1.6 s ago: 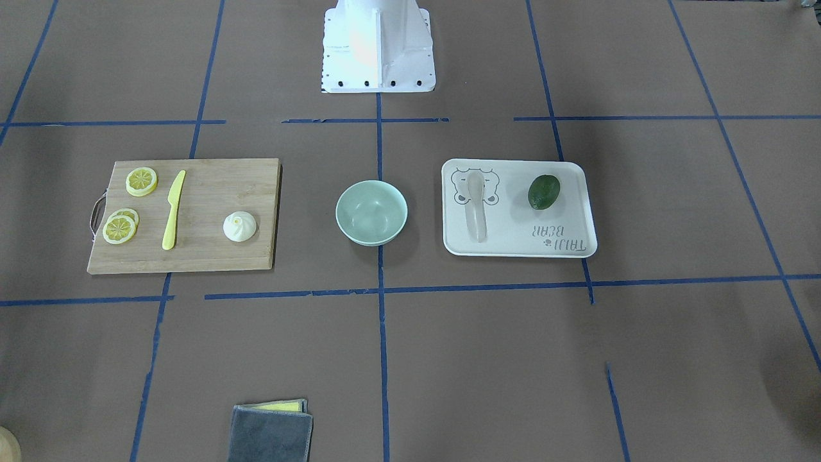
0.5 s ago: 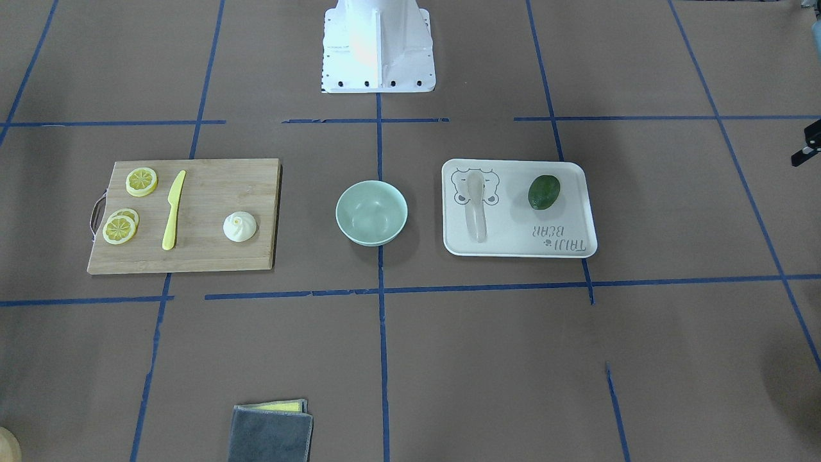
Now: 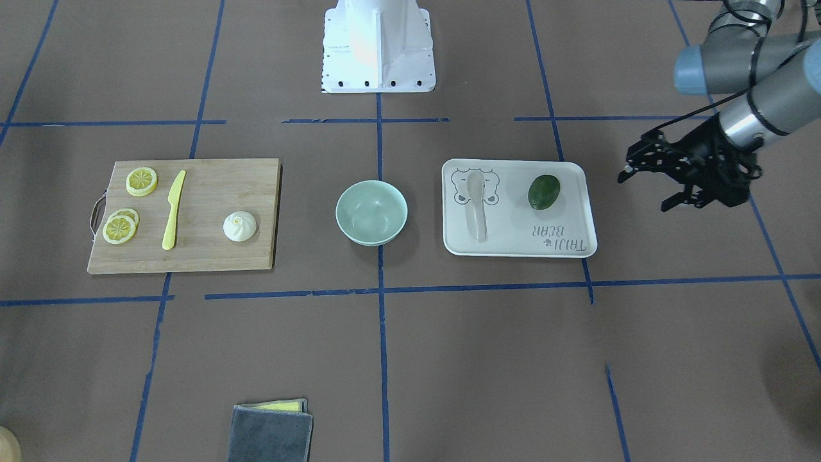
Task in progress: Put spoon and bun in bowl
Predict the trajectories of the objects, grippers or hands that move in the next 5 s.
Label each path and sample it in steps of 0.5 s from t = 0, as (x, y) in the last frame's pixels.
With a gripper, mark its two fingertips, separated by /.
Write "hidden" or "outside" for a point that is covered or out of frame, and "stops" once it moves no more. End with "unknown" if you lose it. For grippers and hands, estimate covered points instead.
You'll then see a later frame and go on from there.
white soup spoon: (477, 204) (477, 204) (477, 204) (469, 204) (439, 205) (409, 205) (389, 212) (376, 224) (368, 232) stops
robot's left gripper: (666, 207)/(626, 181) (533, 213)/(491, 200) (506, 216)/(465, 209) (498, 221)/(467, 216) (482, 219)/(475, 218) (434, 207)/(427, 205) (383, 216)/(375, 214) (383, 215)/(356, 209) (412, 204)/(367, 193) (424, 201)/(379, 190) (424, 201)/(380, 189)
robot's right gripper: outside outside outside outside outside (17, 177)/outside (103, 175)/(60, 189) (182, 180)/(139, 189) (239, 210)/(194, 216) (260, 225)/(219, 229) (247, 229)/(236, 230)

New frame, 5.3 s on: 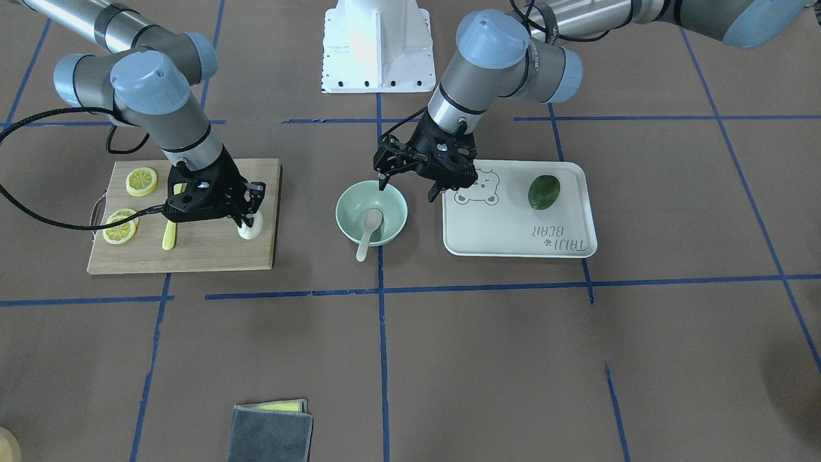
white round bun: (249, 225) (308, 215) (364, 205) (374, 203) stops
robot's left gripper: (429, 200)/(384, 189) (490, 193)/(445, 178) (505, 192)/(460, 177) (505, 191)/(460, 177) (547, 194)/(501, 181) (693, 199)/(639, 181) outside outside outside outside outside
robot's right gripper: (251, 226)/(245, 226) (324, 209)/(320, 208) (363, 207)/(357, 207) (380, 207)/(341, 203) (318, 203)/(274, 199) (146, 203)/(95, 204) outside outside outside outside outside

